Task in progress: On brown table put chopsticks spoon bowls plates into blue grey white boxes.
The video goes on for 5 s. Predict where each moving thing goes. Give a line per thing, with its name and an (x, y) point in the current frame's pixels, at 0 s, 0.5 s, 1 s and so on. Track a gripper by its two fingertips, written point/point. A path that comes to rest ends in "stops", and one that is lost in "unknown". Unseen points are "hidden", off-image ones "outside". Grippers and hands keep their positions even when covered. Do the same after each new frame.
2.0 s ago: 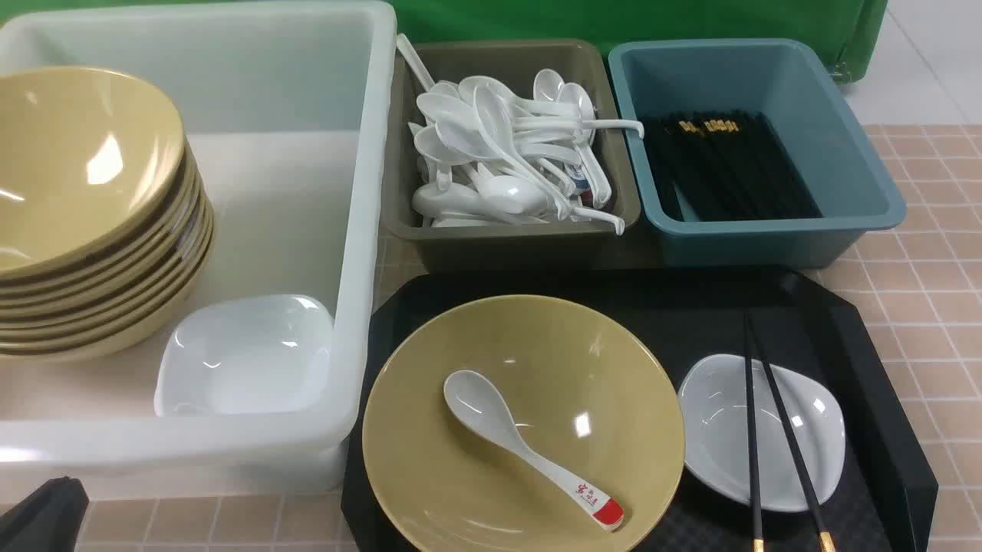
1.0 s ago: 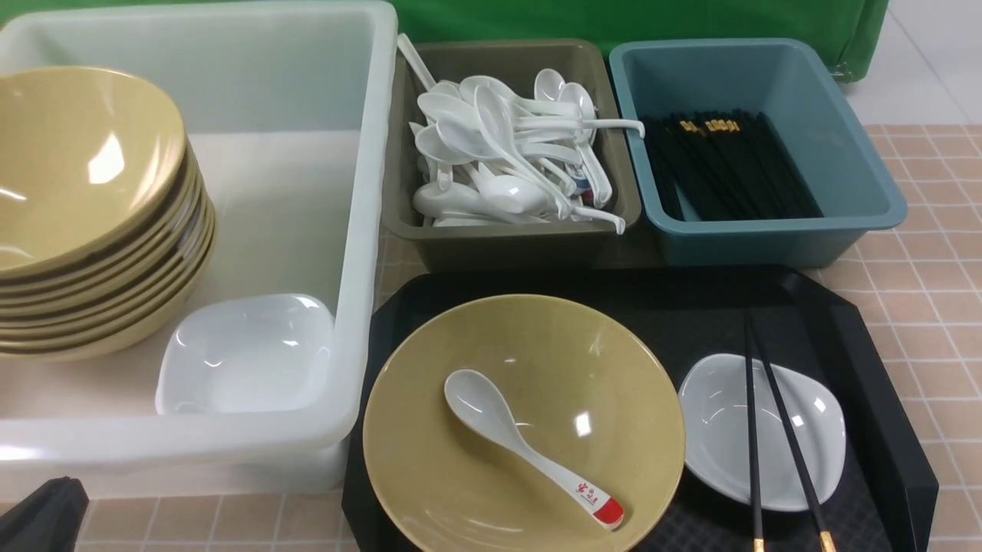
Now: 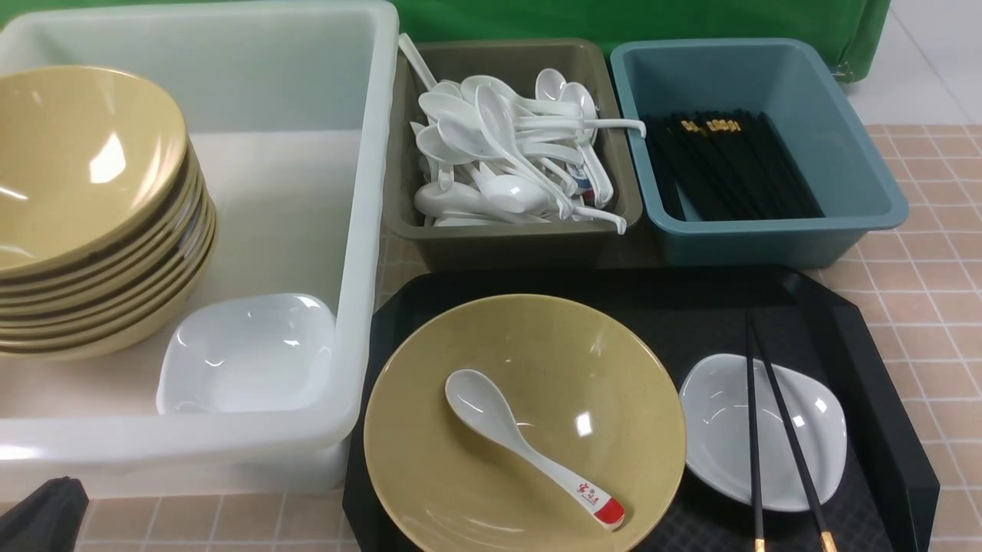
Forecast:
black chopstick with gold end: (753, 437) (753, 437) (753, 437) (753, 437) (753, 437) (753, 437) (763, 440) (786, 448) (796, 337) (738, 46) (737, 117)
black chopstick with gold end: (790, 437) (790, 437) (790, 437) (790, 437) (790, 437) (790, 437) (791, 439) (793, 445) (804, 334) (744, 46) (743, 117)
robot's left gripper: (74, 497)/(74, 497) (71, 474)/(71, 474) (35, 423)/(35, 422) outside (200, 302)/(200, 303) (450, 387)/(450, 387) (455, 392)/(455, 392) (457, 389)/(457, 389) (459, 330)/(459, 330) (512, 58)/(513, 59) (481, 112)/(481, 112)
robot's right gripper: outside outside outside outside (897, 363)/(901, 361) (786, 408)/(822, 392) (743, 441)/(807, 422) (760, 447)/(794, 437) (779, 340)/(797, 333) (717, 13)/(736, 9) (728, 98)/(770, 92)

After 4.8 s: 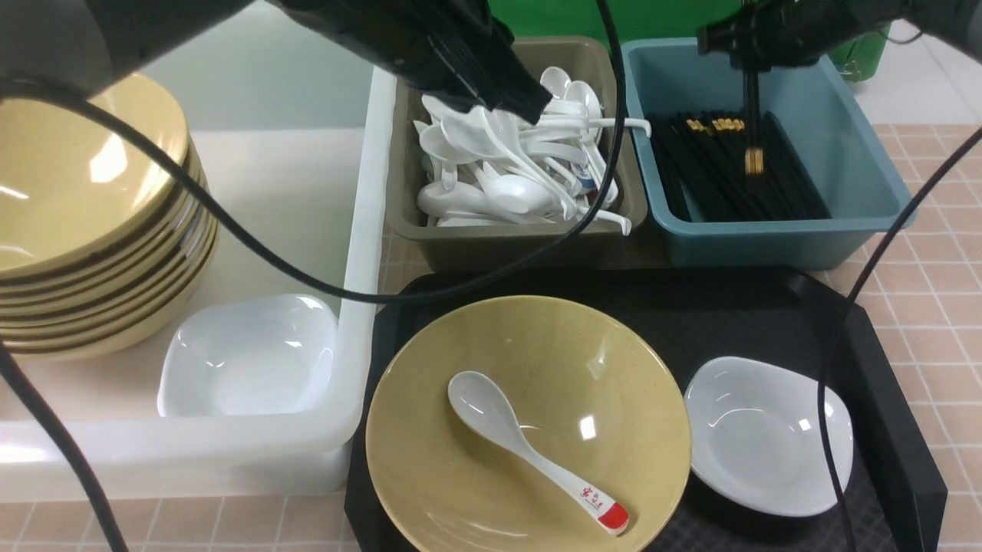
black chopstick with gold end: (747, 84) (721, 167) hidden (721, 167) stops
black chopstick with gold end: (753, 84) (727, 167) hidden (727, 167) stops
white spoon with red tip: (526, 448) (526, 448) (526, 448) (526, 448) (534, 418) (527, 134) (513, 126) (509, 141) (509, 141) (509, 141) hidden
large yellow bowl: (525, 431) (525, 431) (525, 431) (525, 431) (525, 431) (525, 431) (525, 431) (525, 431) (525, 431) (550, 426) (462, 249)
robot's left gripper: (501, 82)/(501, 82) (384, 162)/(385, 162) (257, 320)/(257, 320) (272, 299)/(272, 300) (276, 295)/(276, 295) (276, 134)/(276, 134) (371, 198)/(371, 198) (481, 225)/(486, 228) (488, 263)/(523, 303) (504, 336)/(513, 344) (430, 178)/(431, 179)
robot's right gripper: (729, 56)/(751, 54) (716, 142)/(762, 117) (564, 368)/(595, 321) (540, 491)/(565, 439) (546, 486)/(554, 471) (520, 146)/(525, 141) (473, 54)/(508, 33) (553, 36)/(589, 4) (708, 119)/(711, 116) (715, 174)/(718, 170) (560, 144)/(562, 138)

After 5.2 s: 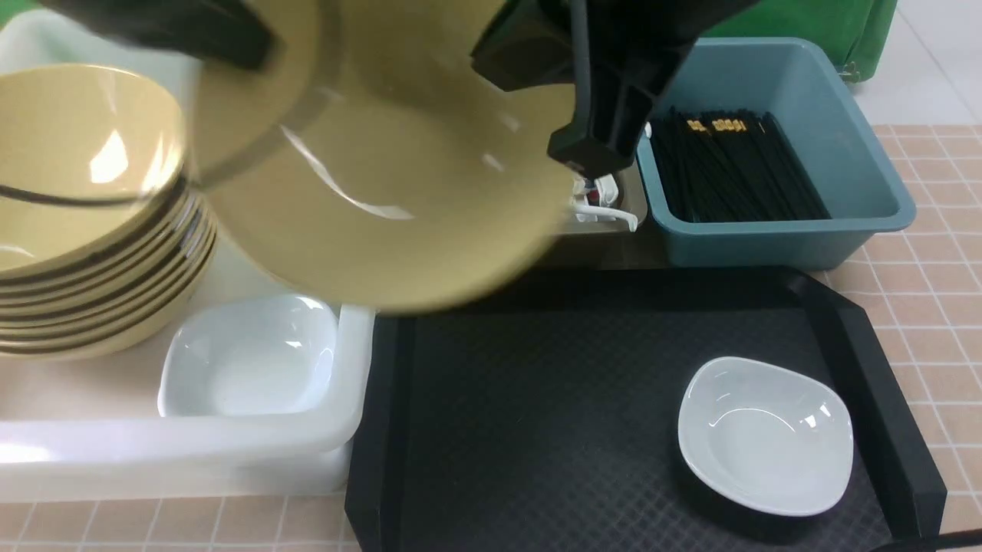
large yellow bowl: (387, 135) (31, 54) (42, 127) (49, 156) stops
small white square dish: (764, 434) (764, 434) (764, 434) (764, 434) (764, 434) (764, 434) (764, 434) (714, 375) (432, 231) (206, 267) (241, 330)
robot's left gripper: (253, 50)/(254, 50) outside outside outside (329, 130)/(331, 130) (659, 341)/(667, 348) (694, 365)/(746, 397) (714, 352)/(715, 353) (340, 122)/(340, 122) (140, 274)/(141, 274) (212, 288)/(224, 292)
robot's right gripper: (489, 78)/(491, 71) (473, 114)/(475, 107) (476, 119)/(478, 112) (497, 135)/(499, 127) (725, 207)/(730, 202) (902, 322)/(908, 316) (944, 358)/(949, 352) (899, 297)/(904, 291) (599, 218)/(603, 210) (449, 286)/(452, 277) (458, 286)/(461, 277)

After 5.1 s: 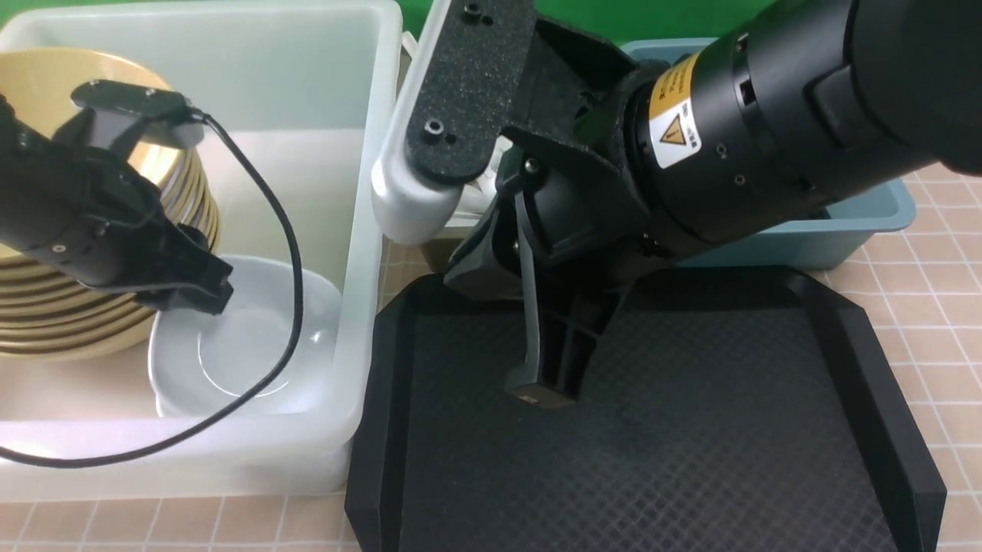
robot's left gripper: (206, 290)/(225, 297) (134, 221)/(186, 238) (25, 350)/(25, 350) (17, 447)/(17, 447) (25, 467)/(26, 467) (26, 469)/(26, 469) (26, 469)/(26, 469) (26, 469)/(26, 469) (26, 469)/(26, 469) (26, 469)/(26, 469) (39, 465)/(39, 465)
robot's right gripper: (462, 289)/(464, 280) (515, 248)/(518, 240) (728, 227)/(733, 217) (836, 288)/(844, 273) (829, 327)/(838, 311) (931, 342)/(936, 336) outside outside outside stops

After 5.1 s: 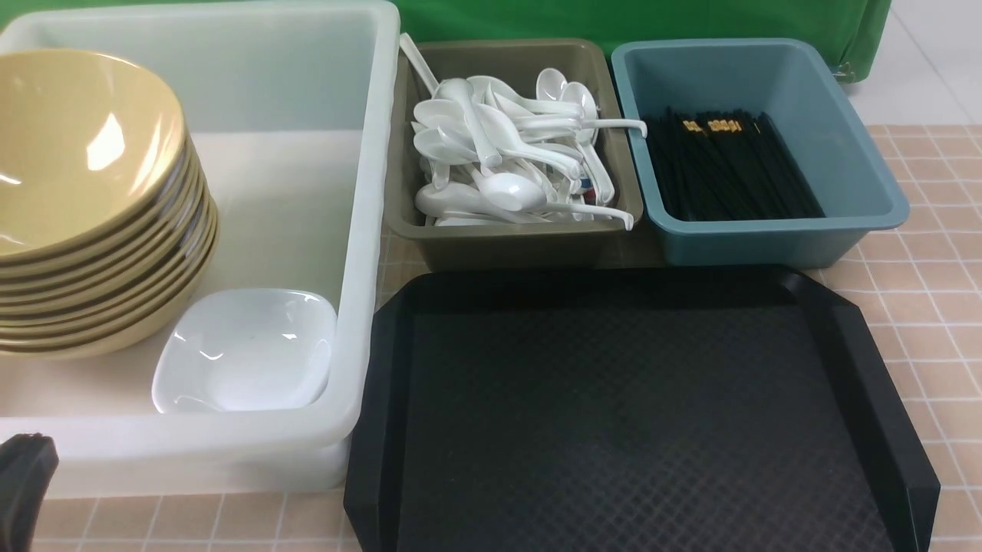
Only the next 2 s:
robot's left gripper: (41, 454)/(42, 454) (76, 494)/(77, 494) stops

